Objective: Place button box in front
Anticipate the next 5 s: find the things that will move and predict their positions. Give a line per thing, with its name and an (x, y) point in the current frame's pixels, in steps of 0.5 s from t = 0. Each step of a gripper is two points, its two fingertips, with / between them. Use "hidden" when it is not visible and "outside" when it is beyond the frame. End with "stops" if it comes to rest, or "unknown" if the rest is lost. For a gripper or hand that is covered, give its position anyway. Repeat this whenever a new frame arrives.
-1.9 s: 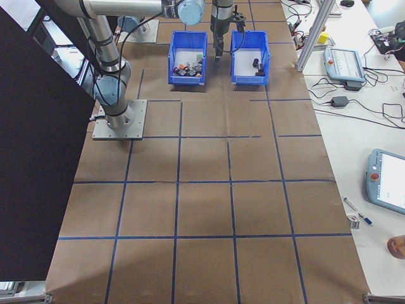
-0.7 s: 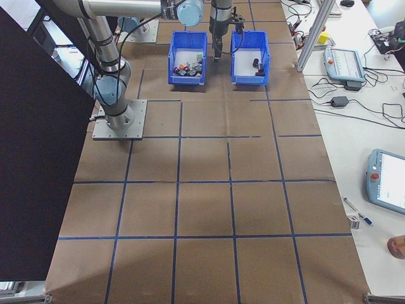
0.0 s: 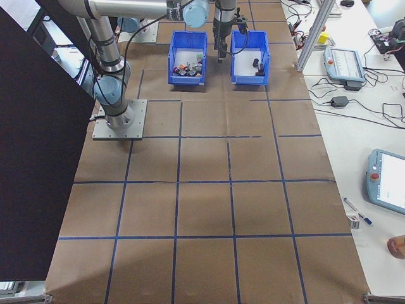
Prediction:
blue bin of colored buttons: (188, 58) (188, 58) (188, 58) (188, 58) (188, 58) (188, 58) (194, 54) (201, 50) (210, 45) (233, 37) (243, 41)
blue bin with black parts: (250, 58) (250, 58) (250, 58) (250, 58) (250, 58) (250, 58) (258, 62) (267, 67) (276, 74) (273, 91) (260, 98)
right gripper: (220, 63)/(218, 56) (227, 46)/(235, 45) (233, 32)/(250, 35) (228, 30)/(247, 31) (228, 38)/(244, 39) (228, 47)/(242, 47) (236, 52)/(246, 52) (246, 57)/(252, 57) (255, 63)/(258, 63) (252, 78)/(255, 79) (239, 85)/(243, 86)
left gripper: outside outside (159, 26)/(174, 28) (162, 39)/(178, 39) (165, 43)/(180, 43) (168, 47)/(181, 47) (175, 44)/(185, 44) (183, 39)/(189, 39) (192, 34)/(195, 34) (215, 26)/(218, 26) (225, 31)/(228, 31)

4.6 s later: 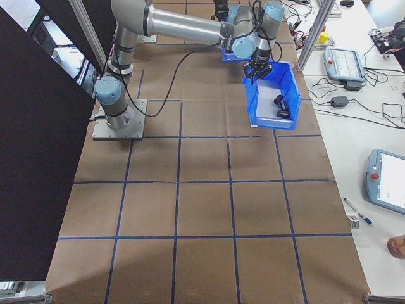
blue bin of colored buttons: (239, 35) (245, 44) (250, 53) (252, 58) stops
blue bin with black parts: (272, 96) (256, 99) (240, 102) (232, 103) (231, 104) (229, 104) (226, 104) (219, 104) (208, 102) (199, 93) (194, 79)
right gripper: (251, 82)/(254, 83) (235, 86)/(238, 87) (219, 91)/(222, 91) (211, 92)/(214, 92) (209, 92)/(212, 92) (207, 93)/(211, 93) (205, 93)/(208, 93) (199, 92)/(202, 92) (188, 90)/(192, 90) (181, 82)/(184, 82) (175, 69)/(178, 69)
left gripper: (221, 23)/(225, 23) (227, 34)/(230, 34) (232, 45)/(235, 45) (234, 50)/(237, 50) (233, 51)/(236, 51) (229, 48)/(236, 48) (224, 42)/(237, 43) (221, 39)/(237, 40) outside outside outside

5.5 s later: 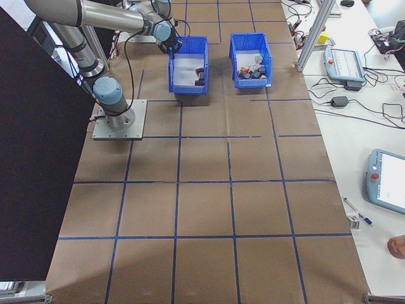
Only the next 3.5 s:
right gripper: (170, 57)/(173, 57) (172, 58)/(175, 58) (170, 56)/(178, 56) (173, 54)/(186, 55) (183, 52)/(198, 54) (193, 51)/(207, 53) (203, 55)/(211, 54) (212, 59)/(215, 54)

